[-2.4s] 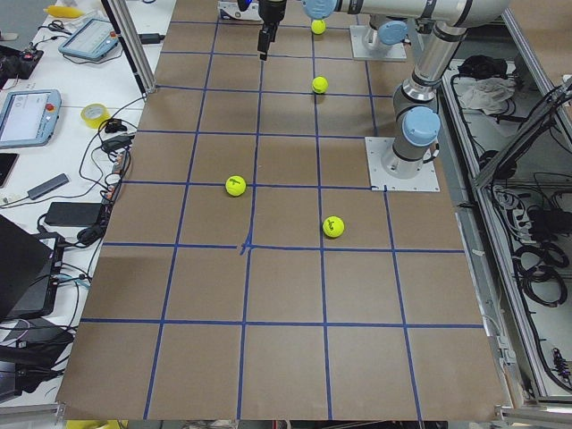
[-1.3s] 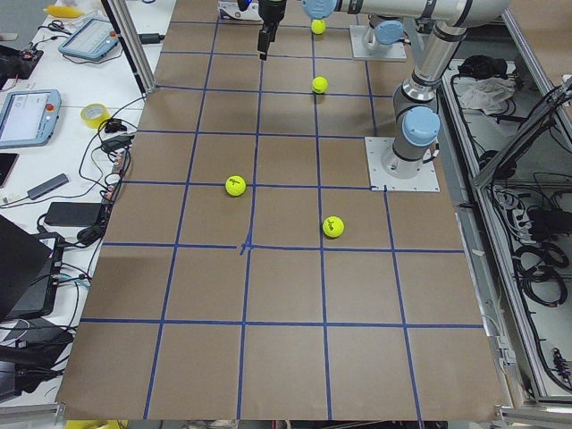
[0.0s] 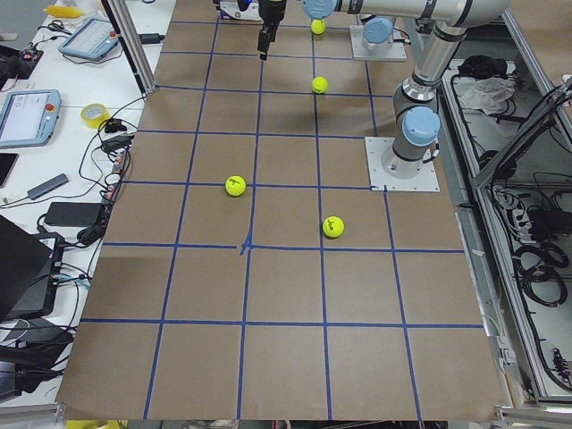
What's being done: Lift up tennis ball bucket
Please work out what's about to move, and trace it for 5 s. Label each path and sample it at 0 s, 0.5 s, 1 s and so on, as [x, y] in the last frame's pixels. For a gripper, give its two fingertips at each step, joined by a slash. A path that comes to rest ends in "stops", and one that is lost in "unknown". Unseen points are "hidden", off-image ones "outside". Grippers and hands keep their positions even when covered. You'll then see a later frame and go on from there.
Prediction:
robot's right gripper: [220, 10]/outside [220, 15]/[223, 3] [223, 14]/[225, 3] [225, 15]/[227, 4] [227, 16]/[226, 5] [228, 17]/[223, 7] [228, 17]/[223, 6] [229, 18]/[225, 9] [229, 16]/[226, 8] [226, 17]/[221, 9] [228, 28]/[219, 21]

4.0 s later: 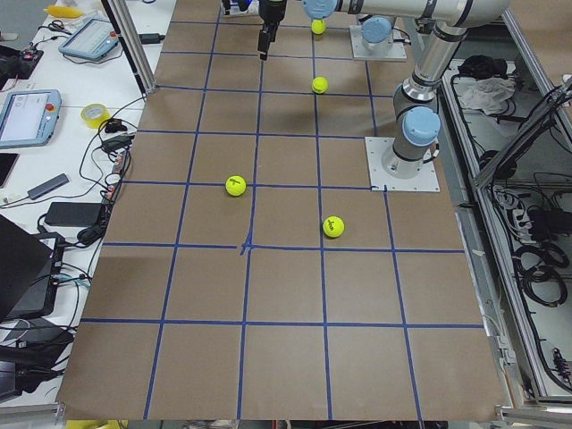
white tennis ball can: [242, 6] [241, 13] [241, 20] [244, 33] [250, 54] [256, 73] [260, 86] [261, 87] [263, 89] [264, 90] hidden
robot's left gripper: [263, 60]/[271, 44] [263, 60]/[271, 43] [263, 60]/[271, 43] [263, 60]/[271, 44] [263, 60]/[271, 44] [263, 61]/[271, 44] [263, 61]/[270, 44] [263, 61]/[270, 44] [263, 62]/[271, 45] [265, 73]/[272, 54] [262, 94]/[269, 73]
robot's right gripper: [229, 15]/[226, 7] [226, 18]/[221, 10] [229, 29]/[220, 22] [238, 48]/[224, 42] [255, 72]/[240, 68] [265, 88]/[249, 86] [268, 103]/[253, 102] [271, 105]/[251, 103] [266, 96]/[246, 93] [256, 65]/[235, 60] [254, 24]/[235, 16]

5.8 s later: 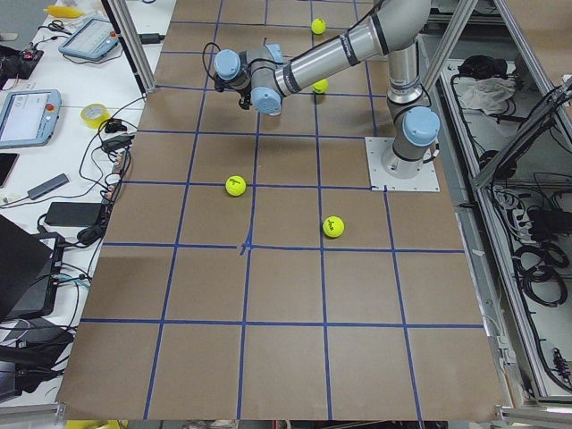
white tennis ball can: hidden hidden hidden hidden hidden hidden [239, 67] [233, 71] [223, 77] [217, 81] [219, 84]
robot's left gripper: [251, 104]/[253, 82] [260, 105]/[260, 83] [272, 107]/[271, 85] [270, 96]/[269, 77] [268, 83]/[268, 81] [256, 70]/[255, 69] [245, 54]/[245, 52] [232, 52]/[233, 51] [224, 55]/[225, 54] [223, 63]/[224, 62] [224, 65]/[225, 64]
robot's right gripper: [262, 2]/outside outside outside stops

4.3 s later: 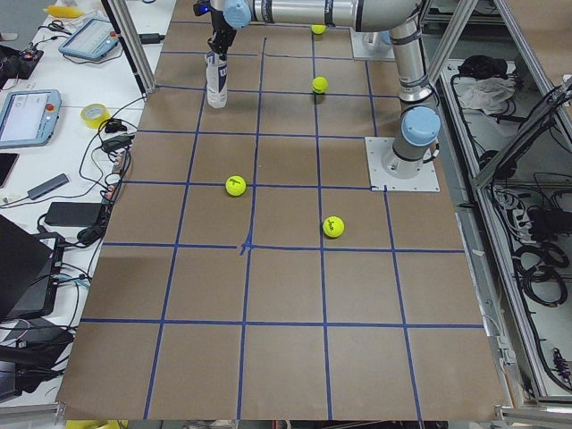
white tennis ball can: [216, 80] [218, 83] [220, 86] [218, 88] [215, 89] stops
robot's left gripper: [223, 61]/[223, 61] [224, 64]/[225, 63] [224, 67]/[225, 66] [223, 71]/[226, 69] [216, 65]/[229, 56] [217, 44]/[233, 35] [235, 36]/[248, 26] [253, 44]/[260, 31] [252, 48]/[256, 33] [271, 49]/[271, 32] [268, 45]/[268, 28]

